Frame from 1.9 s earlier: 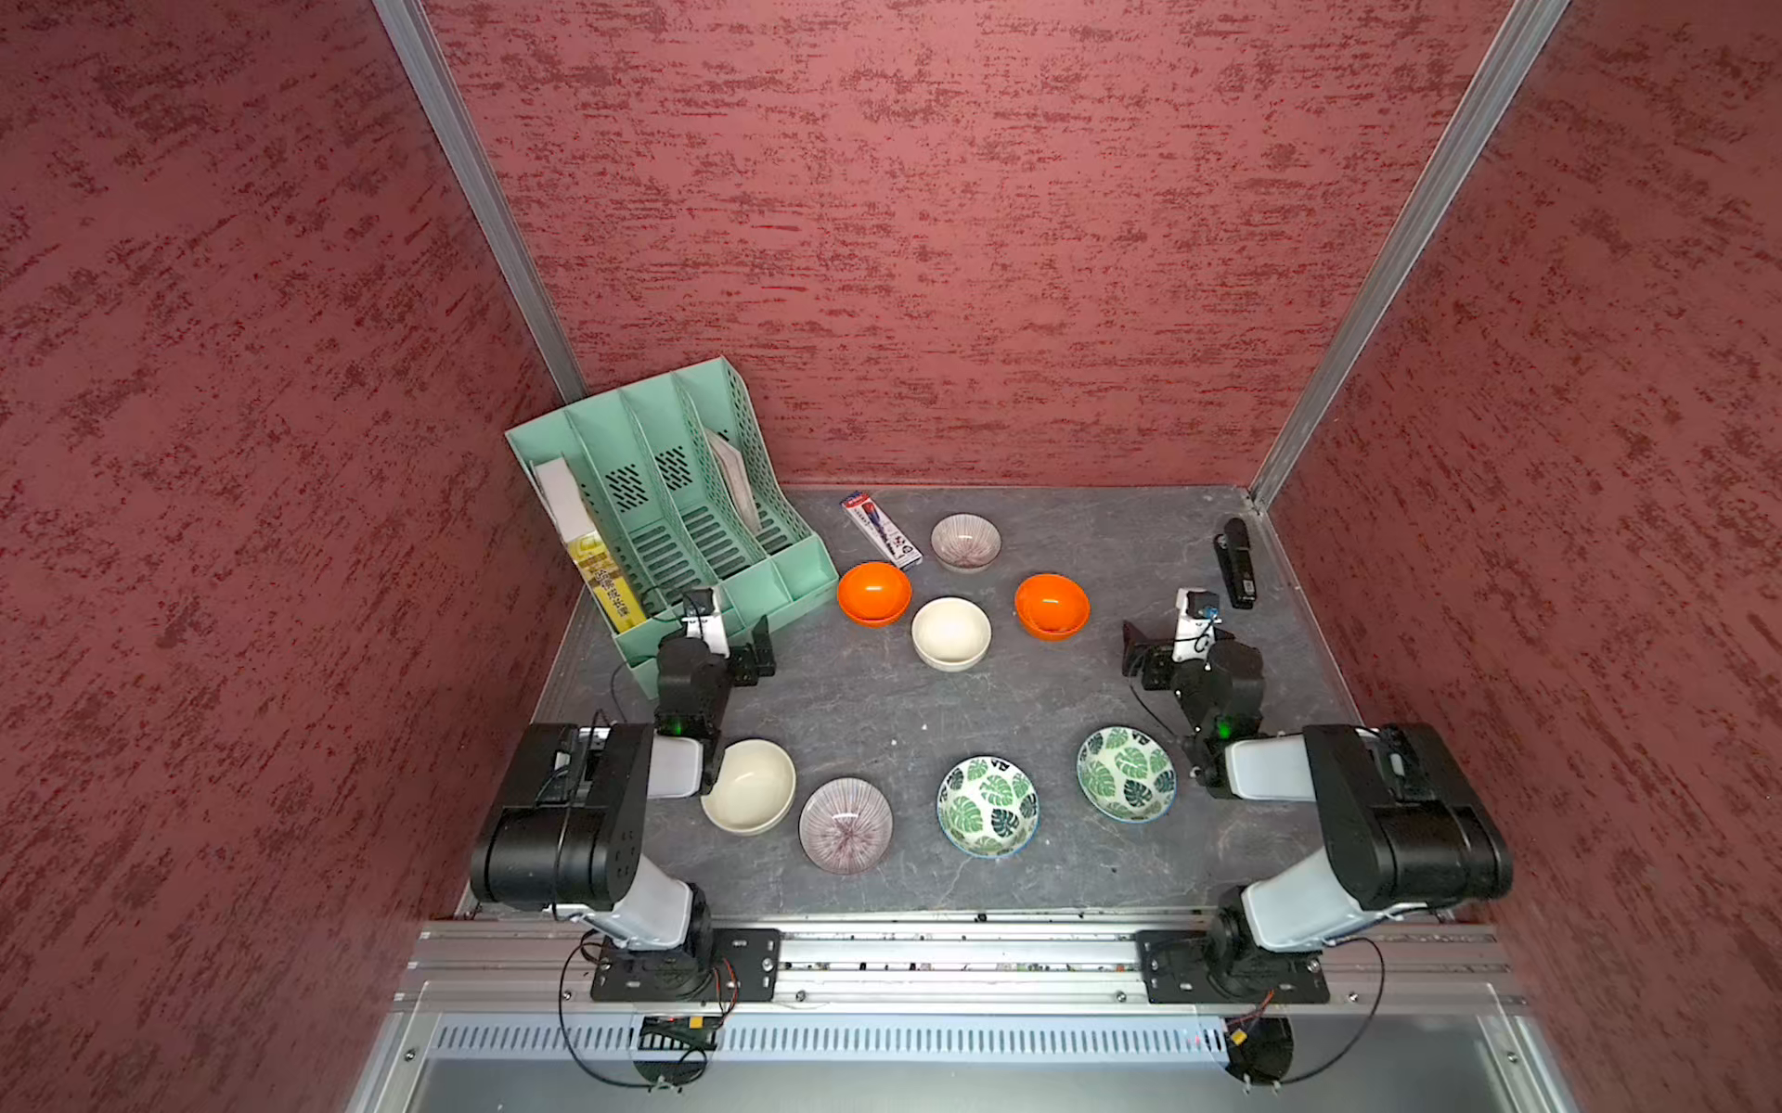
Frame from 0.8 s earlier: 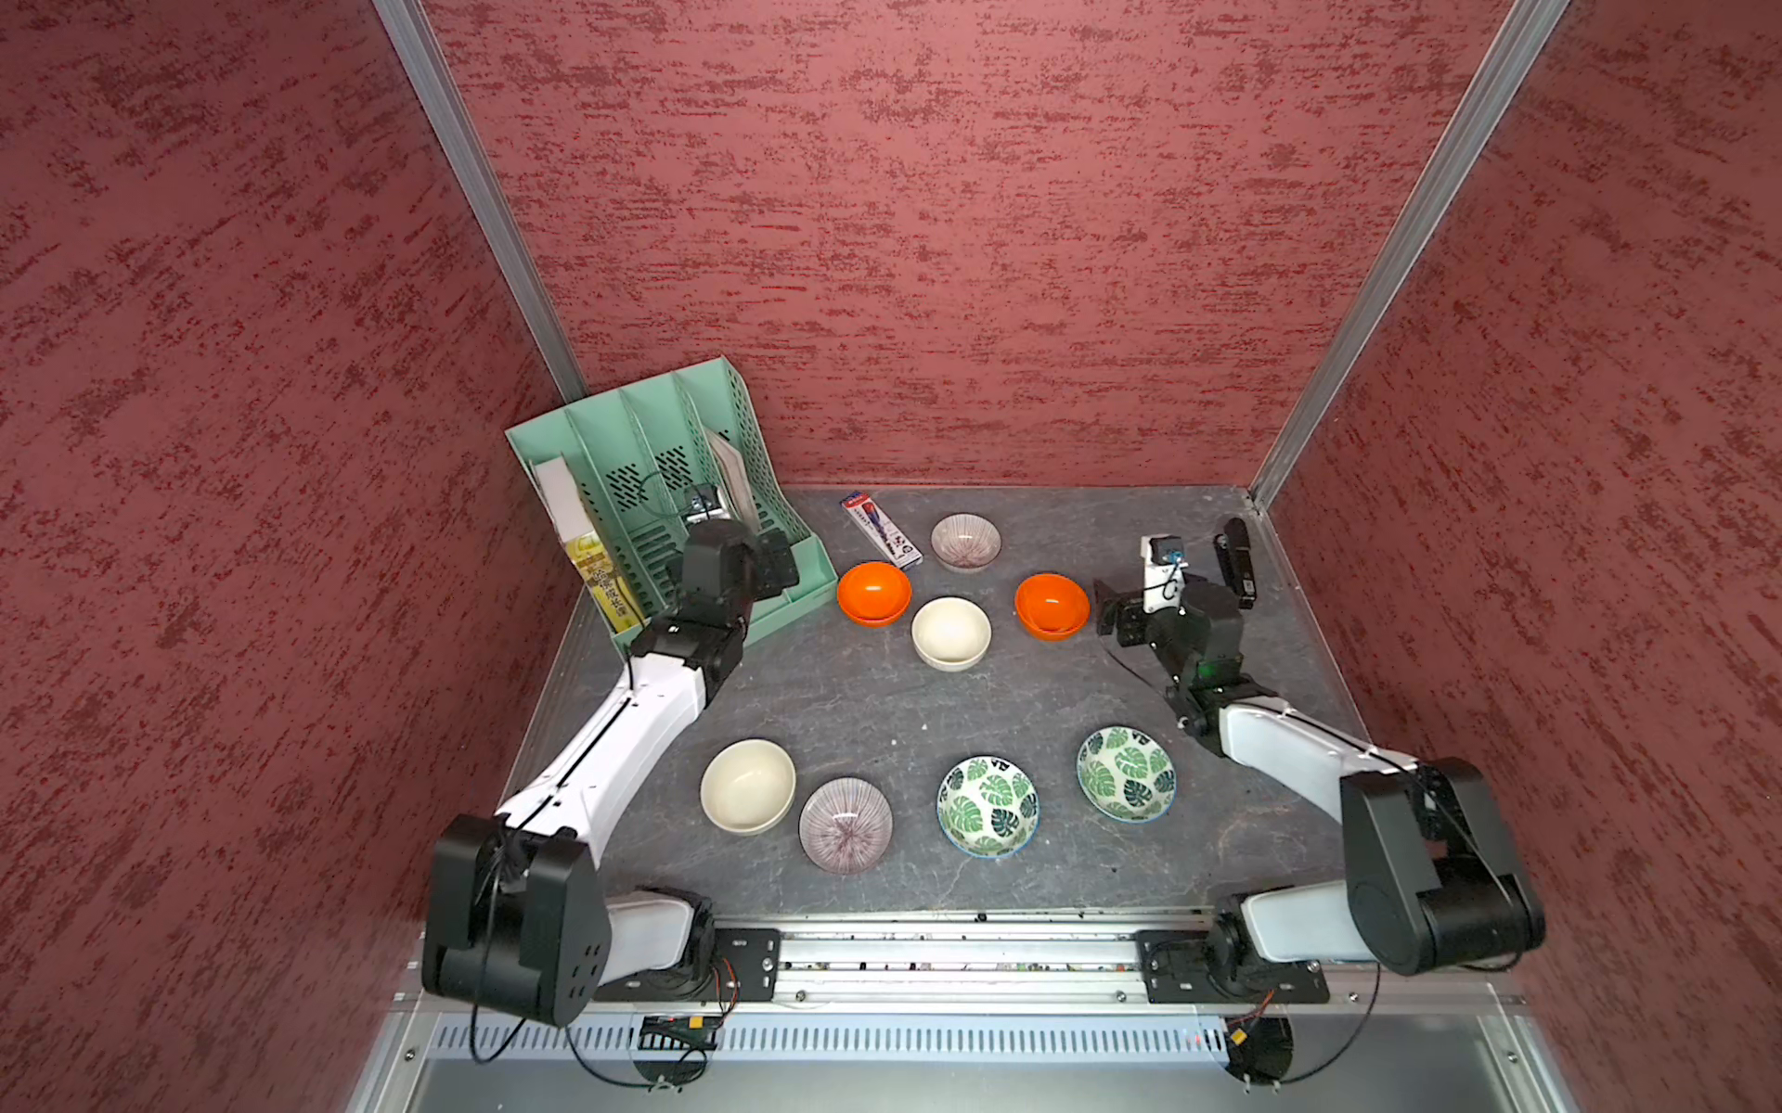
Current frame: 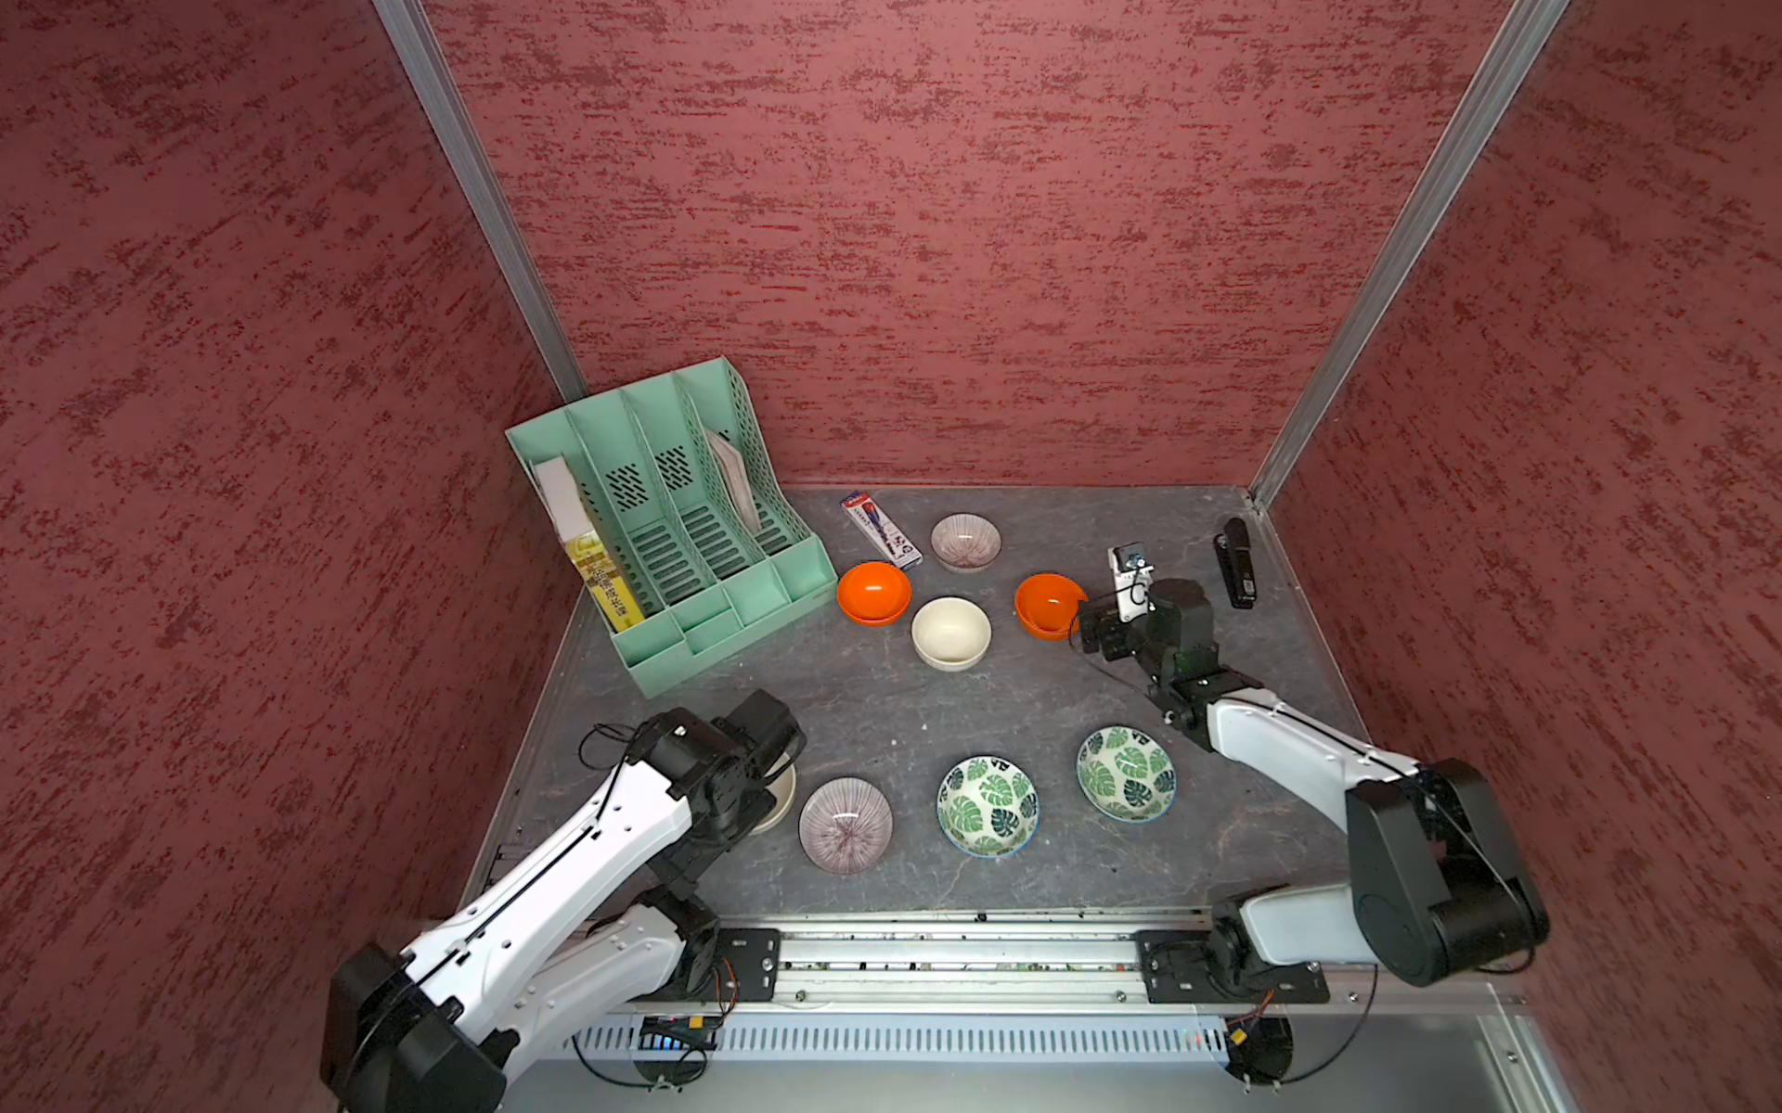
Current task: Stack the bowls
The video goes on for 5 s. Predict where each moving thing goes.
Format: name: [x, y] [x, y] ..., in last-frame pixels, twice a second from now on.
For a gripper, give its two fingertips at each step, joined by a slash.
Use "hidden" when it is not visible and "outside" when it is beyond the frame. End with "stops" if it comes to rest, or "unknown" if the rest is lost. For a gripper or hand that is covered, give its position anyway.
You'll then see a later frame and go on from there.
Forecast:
cream bowl: [752, 787] [752, 787] [752, 787] [766, 754] [776, 730] [783, 712] stops
cream bowl: [949, 634] [949, 634] [949, 634] [949, 634] [949, 634] [949, 634] [949, 635] [949, 636] [949, 637] [841, 651] [809, 666]
robot's left gripper: [684, 875]/[740, 821] [694, 846]/[733, 800] [710, 827]/[734, 799] [732, 802]/[734, 799] [758, 740]/[761, 737] [737, 741]/[779, 704] [702, 674]/[770, 642] [698, 665]/[770, 639] [690, 662]/[761, 635] [642, 652]/[706, 609] [638, 647]/[701, 602]
robot's right gripper: [1080, 604]/[1144, 587] [1076, 606]/[1140, 588] [1075, 609]/[1139, 591] [1073, 613]/[1137, 595] [1065, 614]/[1127, 594] [1021, 579]/[1077, 561] [974, 623]/[1001, 616] [973, 635]/[991, 632] [977, 631]/[982, 630] [870, 625]/[876, 622] [825, 669]/[829, 666]

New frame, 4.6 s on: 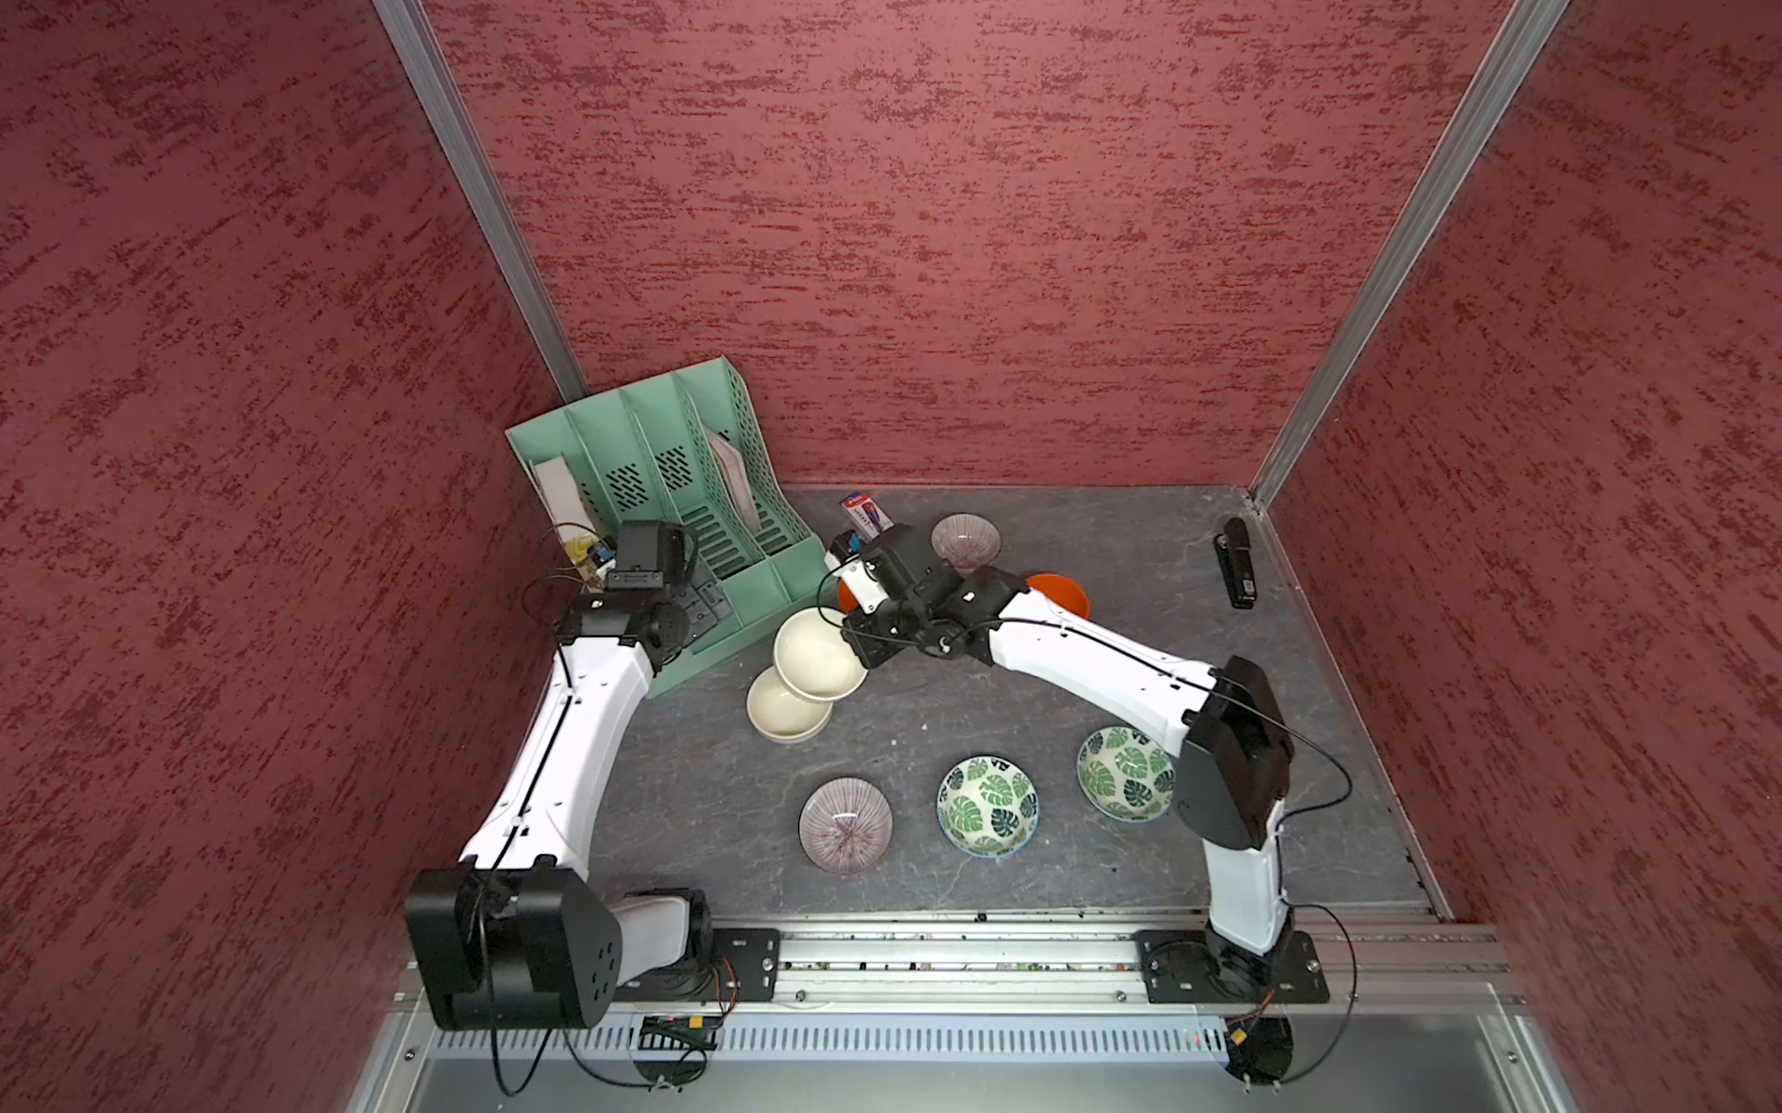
cream bowl: [819, 654] [806, 669] [793, 684] stops
orange bowl: [874, 593] [874, 593] [874, 593] [874, 593] [874, 593] [874, 593] [874, 593] [874, 593] [875, 595] [884, 618] [897, 673]
robot's right gripper: [848, 632]/[853, 629] [825, 669]/[829, 666] [816, 658]/[821, 655] [820, 660]/[825, 656] [813, 667]/[832, 653] [826, 650]/[860, 630] [895, 564]/[928, 564] [897, 571]/[919, 573] [909, 582]/[913, 582] [920, 608]/[924, 607] [924, 667]/[928, 666]

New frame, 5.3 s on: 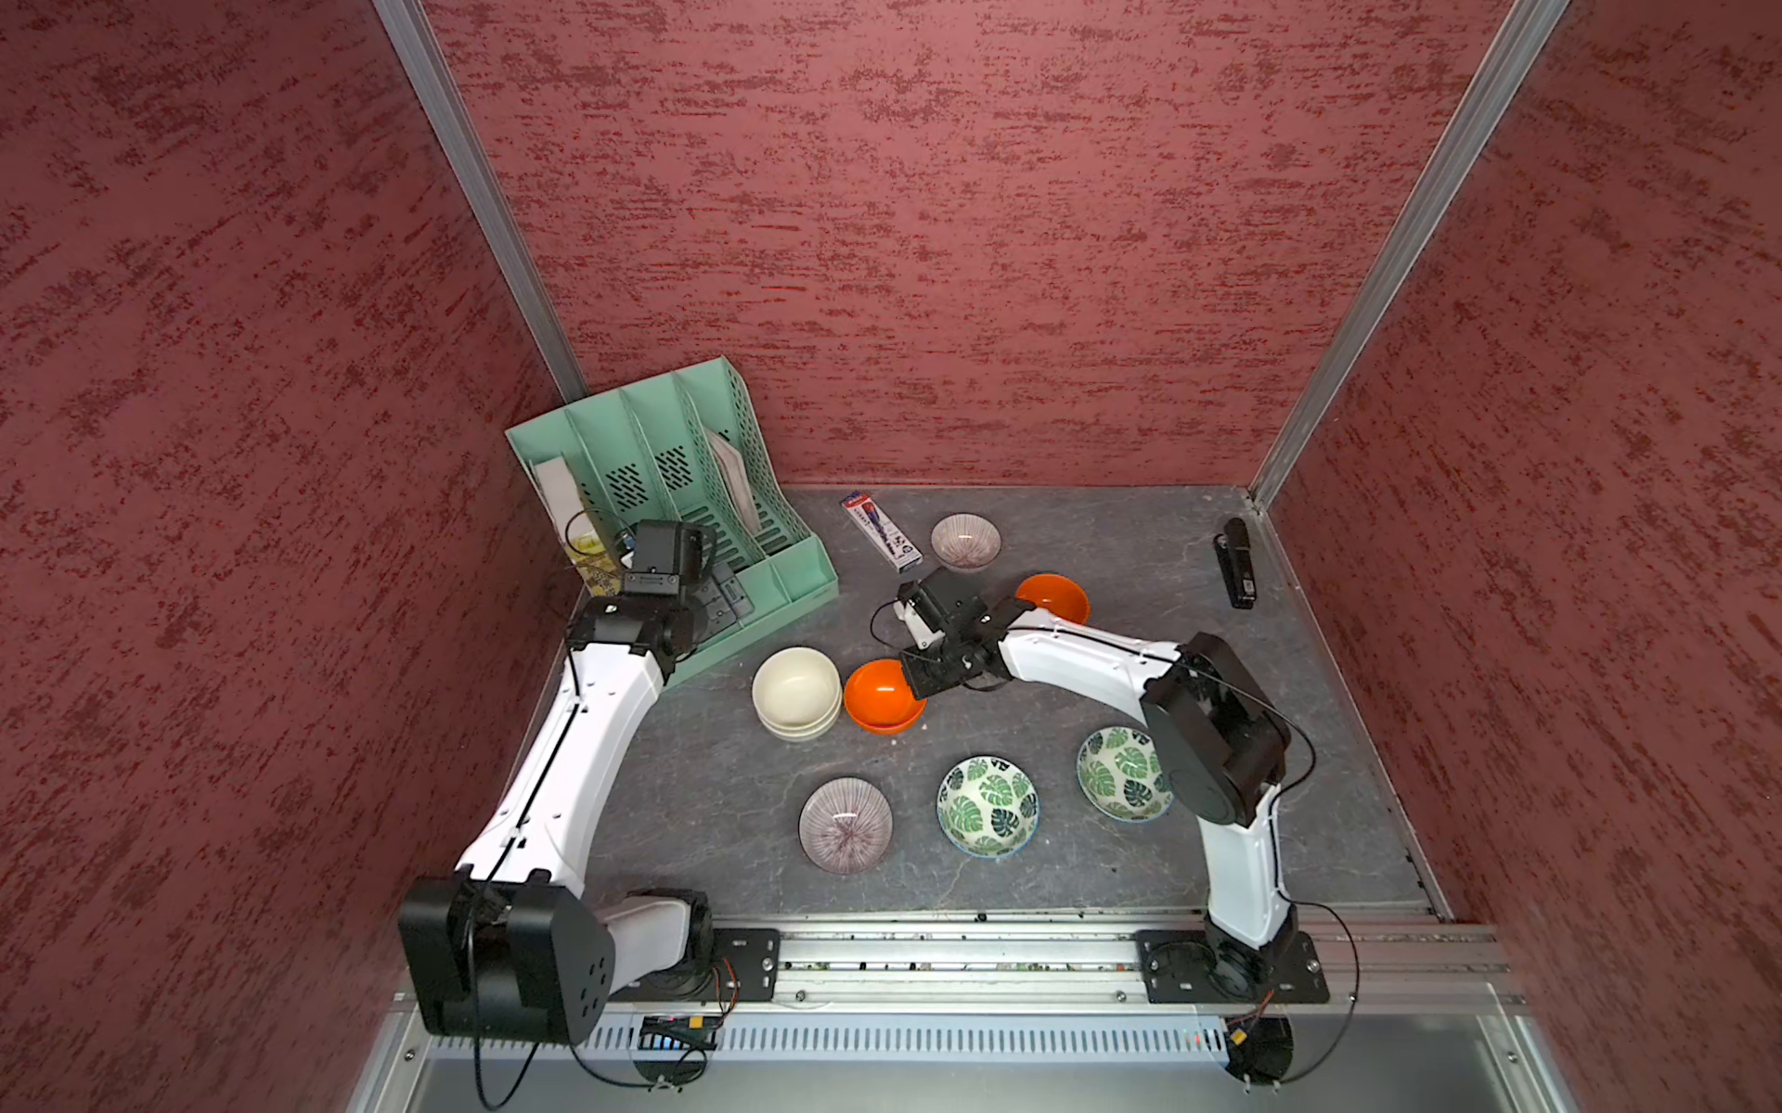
orange bowl: [1050, 604] [1050, 604] [1050, 604] [1050, 604] [1050, 604] [1047, 598] [962, 635] [894, 659] [891, 680] stops
robot's right gripper: [912, 678]/[917, 676] [917, 677]/[922, 675] [916, 665]/[944, 655] [1046, 571]/[1079, 575] [1071, 593]/[1101, 598] [1078, 603]/[1083, 604] [1001, 600]/[1006, 599] [918, 644]/[923, 642] [917, 665]/[921, 663] stops

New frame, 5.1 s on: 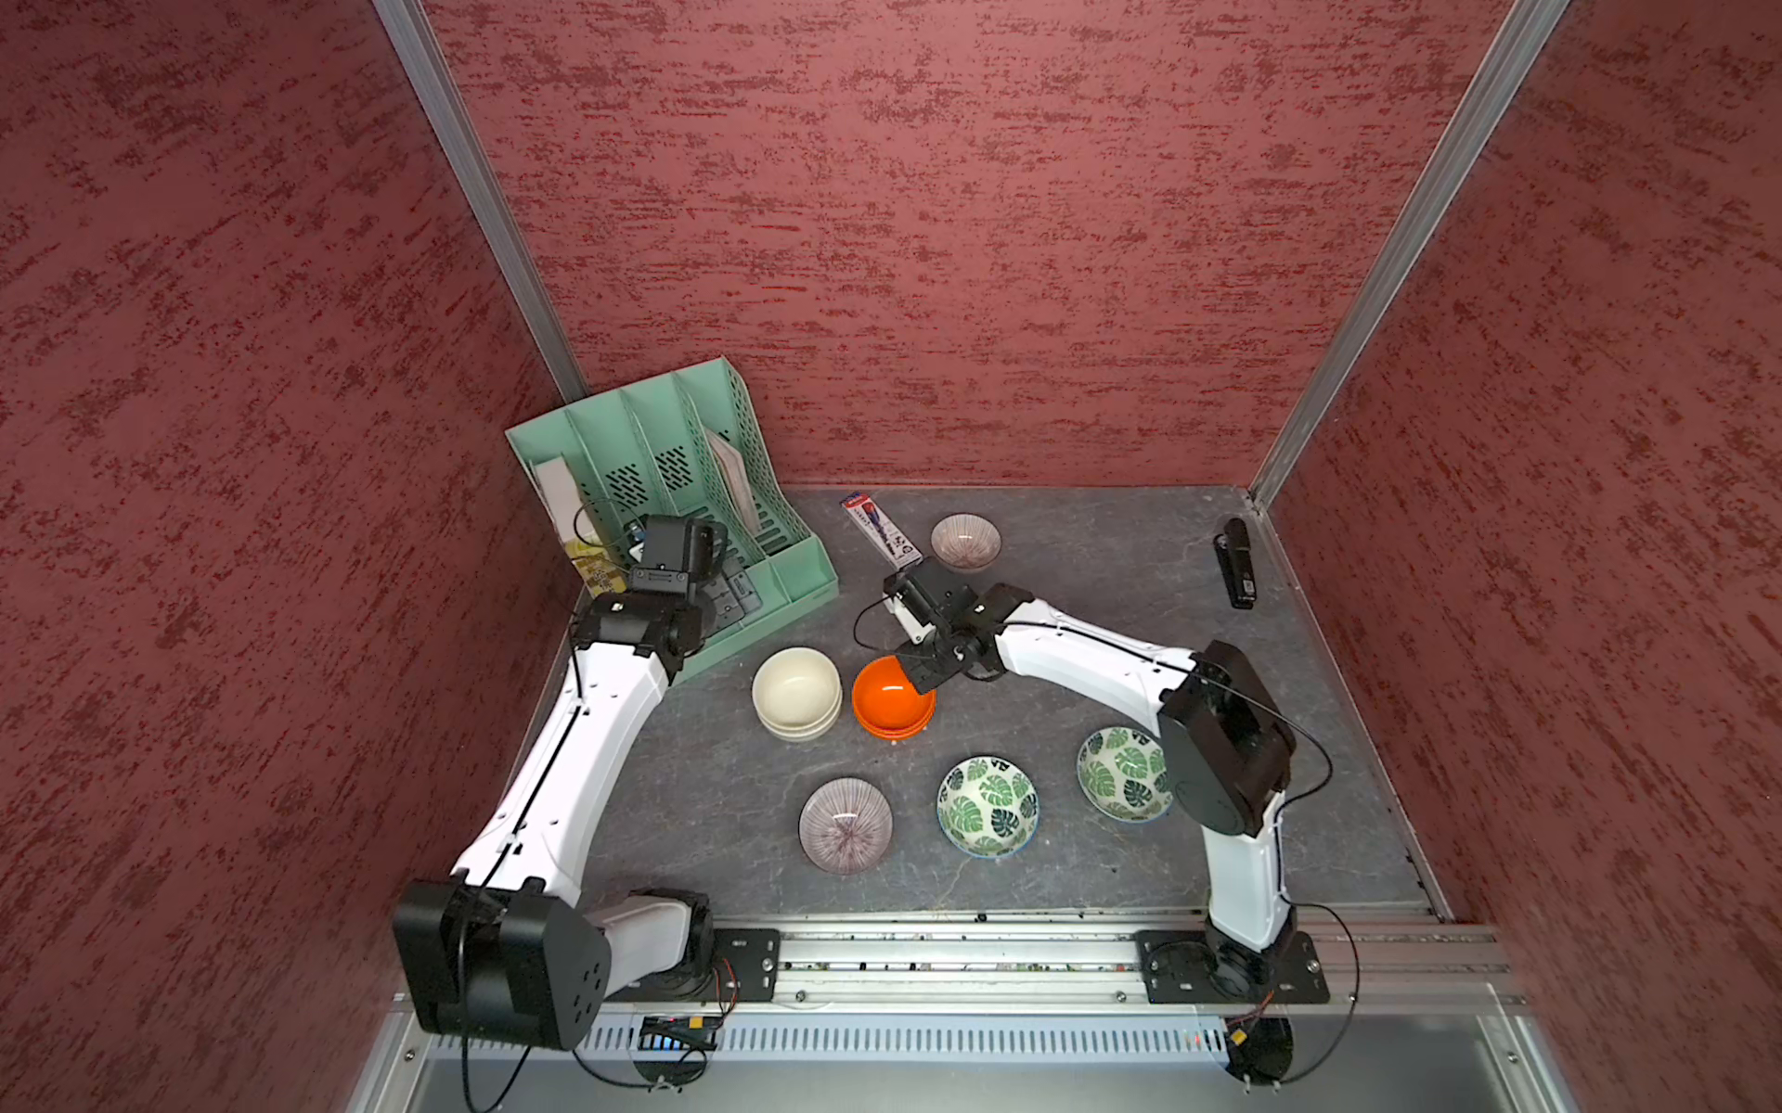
green leaf-patterned bowl: [986, 804] [986, 804] [986, 804] [986, 804] [986, 804] [986, 804] [986, 804] [991, 795] [1001, 762] [1004, 752] [989, 747]
robot's right gripper: [911, 670]/[928, 659] [925, 669]/[929, 666] [925, 667]/[928, 665] [923, 668]/[929, 664] [928, 657]/[956, 641] [1007, 735]/[1038, 721] [1008, 777]/[1038, 762] [1005, 777]/[1013, 773] [1020, 725]/[1026, 723] stops

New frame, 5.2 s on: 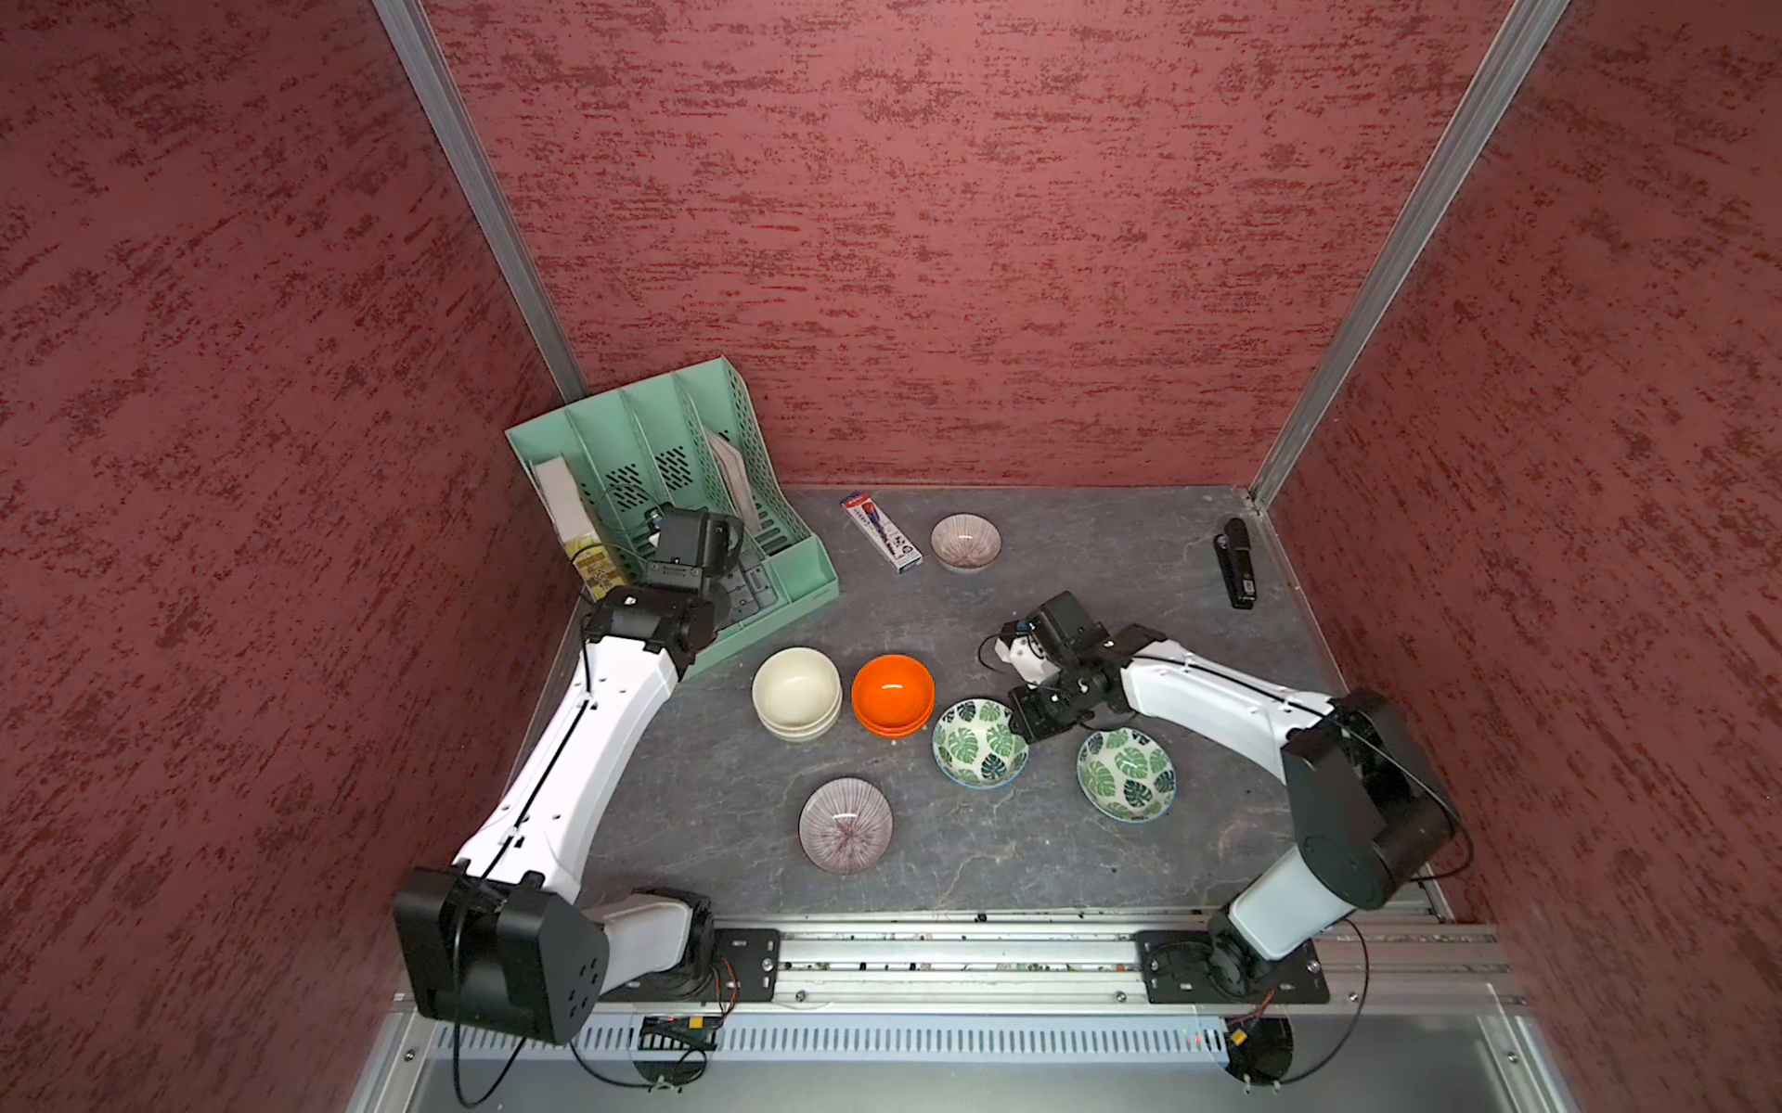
green leaf-patterned bowl: [980, 743] [982, 722] [983, 701] stops
robot's right gripper: [1014, 728]/[1017, 727] [1022, 712]/[1025, 712] [1018, 690]/[1021, 690] [1022, 687]/[1025, 686] [1024, 690]/[1027, 690] [1026, 692]/[1030, 692] [1028, 707]/[1042, 705] [1032, 702]/[1036, 702] [1024, 700]/[1027, 699] stops

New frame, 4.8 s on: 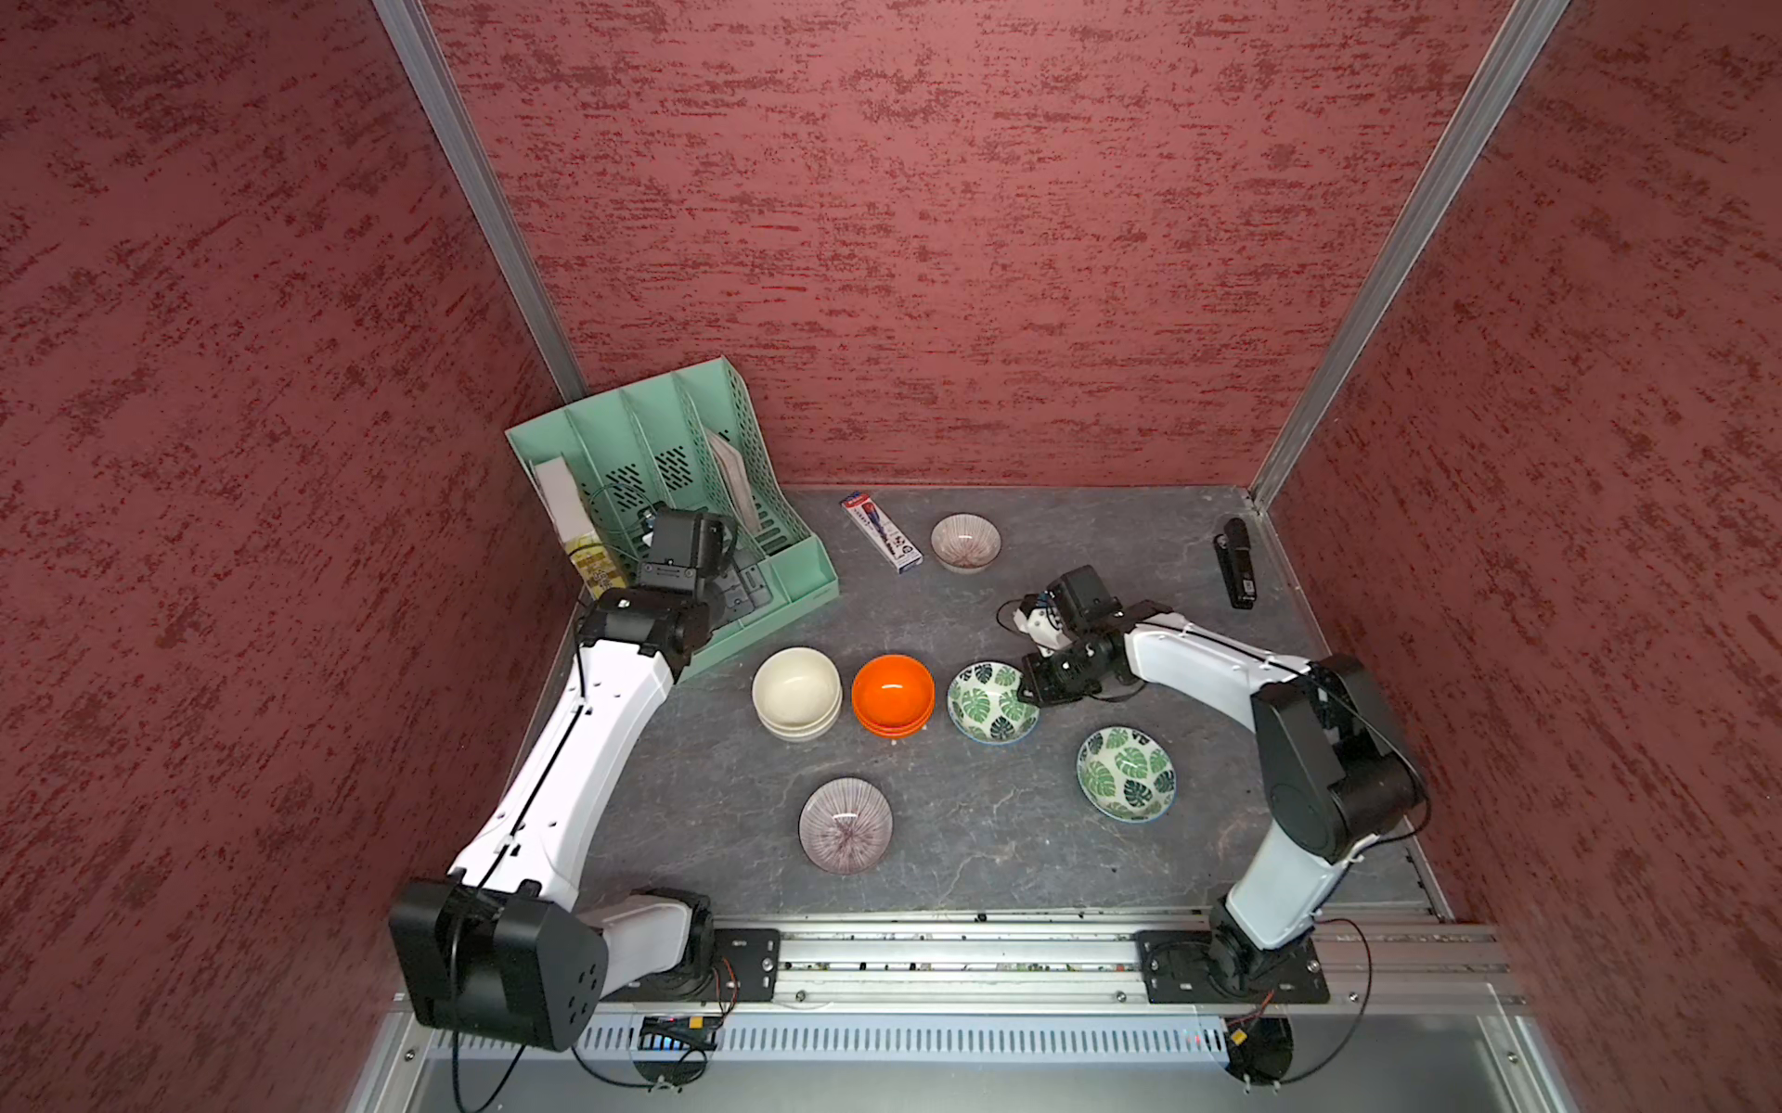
green leaf-patterned bowl: [1125, 774] [1125, 774] [1125, 774] [1123, 770] [1114, 751] [1098, 707] [1046, 668] [998, 684] [990, 691] stops
robot's left gripper: [677, 609]/[747, 578] [678, 609]/[748, 578] [728, 591]/[798, 570] [754, 569]/[824, 549] [761, 565]/[831, 547] [756, 566]/[826, 547] [749, 578]/[819, 558] stops
robot's right gripper: [1018, 698]/[1028, 696] [1022, 672]/[1058, 666] [1120, 714]/[1162, 720] [1137, 737]/[1180, 748] [1146, 775]/[1164, 782] [1137, 725]/[1142, 727] [1065, 667]/[1069, 667] [1023, 686]/[1027, 686] [1017, 696]/[1021, 696] stops

